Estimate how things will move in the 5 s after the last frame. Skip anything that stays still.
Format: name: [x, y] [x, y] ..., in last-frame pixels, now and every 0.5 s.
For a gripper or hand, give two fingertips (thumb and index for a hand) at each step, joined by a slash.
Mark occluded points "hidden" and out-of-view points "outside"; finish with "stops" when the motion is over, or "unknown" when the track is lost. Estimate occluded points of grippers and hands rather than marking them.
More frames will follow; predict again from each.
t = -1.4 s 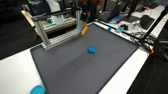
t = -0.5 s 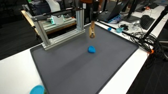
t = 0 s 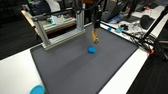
wooden roller: [95, 36] [94, 41] [94, 46] [92, 49] [91, 49] [92, 49] [93, 49] [93, 49] [95, 49] [94, 49] [93, 50]
gripper: [96, 24]/[95, 20] [95, 32]/[94, 28] [94, 36]/[93, 32] [93, 39]/[92, 35] [92, 39]/[91, 36] [93, 39]/[92, 35] [94, 39]/[93, 35] [94, 39]/[93, 35] [96, 39]/[95, 35] [96, 40]/[95, 36] [93, 40]/[92, 36]

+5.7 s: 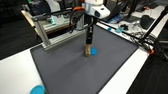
wooden roller: [88, 50] [92, 36] [88, 16] [89, 13] [91, 17] [86, 21] [80, 24] [78, 20] [77, 19] [74, 20] [74, 20]
human hand: outside [97, 11]/[98, 12] [98, 11]/[99, 13] [99, 11]/[100, 13] [100, 11]/[100, 12] [99, 11]/[100, 12] [99, 11]/[100, 12] [98, 13]/[98, 14] [97, 8]/[98, 9] [97, 7]/[97, 8] [99, 8]/[99, 9]
gripper: [89, 40]/[89, 37] [92, 25]/[92, 22] outside outside [90, 3]/[92, 0] [85, 5]/[89, 2] [77, 11]/[82, 9] [74, 7]/[78, 5] [73, 5]/[78, 3] [70, 8]/[74, 7] [71, 8]/[75, 7]

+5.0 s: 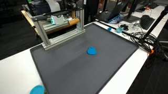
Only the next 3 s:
gripper: [71, 8]/[75, 7] [70, 8]/[74, 7] [69, 8]/[73, 7] [69, 7]/[76, 4] [69, 7]/[77, 4] [67, 7]/[76, 6] [67, 5]/[76, 3]

